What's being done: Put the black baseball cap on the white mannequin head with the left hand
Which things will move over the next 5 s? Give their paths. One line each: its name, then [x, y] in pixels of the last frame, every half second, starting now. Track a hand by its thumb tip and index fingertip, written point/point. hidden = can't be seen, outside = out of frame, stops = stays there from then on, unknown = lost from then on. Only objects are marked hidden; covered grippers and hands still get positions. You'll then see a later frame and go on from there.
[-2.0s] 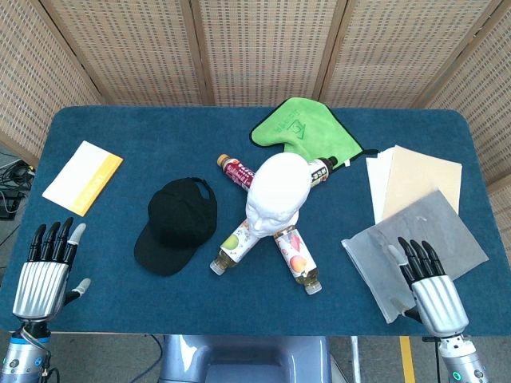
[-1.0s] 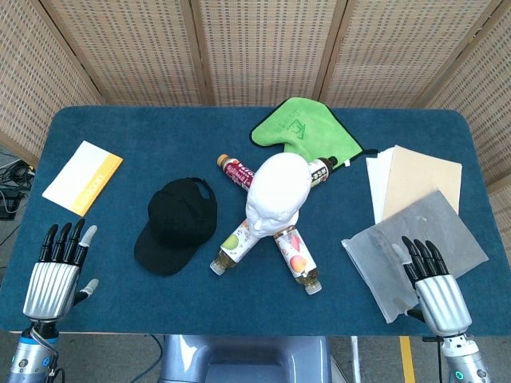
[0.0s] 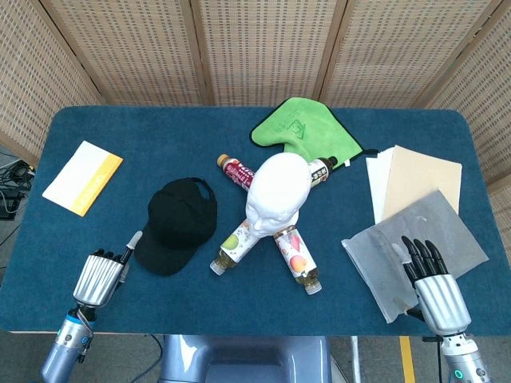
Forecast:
black baseball cap: [176, 226] [176, 226] [176, 226] [176, 226] [177, 226] [179, 225] [180, 224] [177, 220] [163, 207] [147, 185] [145, 136]
left robot hand: [129, 263]/[141, 233] [138, 268]/[154, 245] [139, 268]/[154, 245] [142, 264]/[156, 242] [145, 260]/[158, 239] [152, 253]/[163, 236] [157, 249]/[164, 239] [156, 243]/[159, 236] [145, 230]/[146, 222] [130, 208]/[129, 201] [122, 166]/[123, 158]
right robot hand: [395, 299]/[393, 244] [397, 298]/[394, 243] [397, 298]/[395, 243] [391, 297]/[388, 242] [385, 296]/[382, 242] [384, 295]/[381, 241] [383, 295]/[380, 241] [383, 295]/[381, 241] [384, 295]/[381, 241] stops

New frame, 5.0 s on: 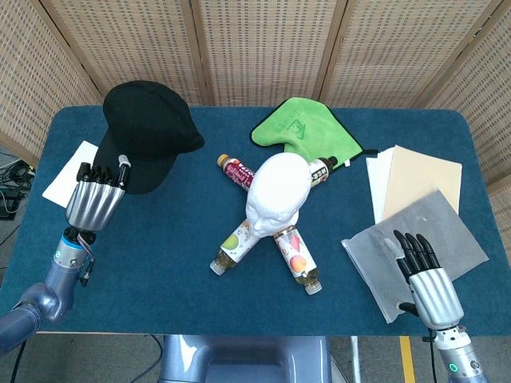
black baseball cap: [145, 136] [192, 105] [258, 137] [284, 161] [278, 169] [281, 173] [283, 176] [283, 178] [282, 179] [278, 184] [275, 187]
left robot hand: [122, 166]/[123, 158] [164, 137]/[165, 128] [229, 166]/[232, 156] [257, 187]/[260, 179] [255, 192]/[257, 185] [257, 196]/[259, 189] [260, 198]/[262, 191] [259, 200]/[261, 193] [257, 201]/[259, 194] [256, 204]/[265, 193] [254, 207]/[270, 193]
right robot hand: [387, 294]/[385, 239] [390, 291]/[390, 236] [395, 290]/[398, 233] stops

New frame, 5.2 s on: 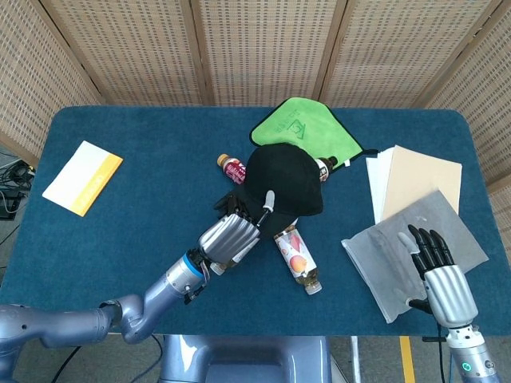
black baseball cap: [274, 188] [272, 191] [272, 193] [269, 193] [268, 192] [268, 193] [268, 193] [267, 193] [264, 193] stops
left robot hand: [252, 207]/[271, 192] [249, 212]/[260, 202] [246, 214]/[247, 209] [242, 211]/[244, 205] [239, 205]/[240, 199] [238, 203]/[239, 197] [238, 201]/[239, 195] [235, 200]/[237, 193] [230, 199]/[231, 193] [226, 199]/[227, 193] [225, 201]/[227, 194]

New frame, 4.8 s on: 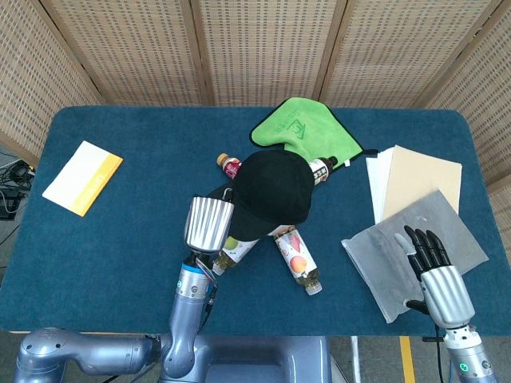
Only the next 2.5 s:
left robot hand: [224, 200]/[225, 194] [228, 201]/[230, 195] [227, 206]/[237, 186] [208, 216]/[227, 186] [161, 244]/[172, 201] [126, 271]/[127, 217]

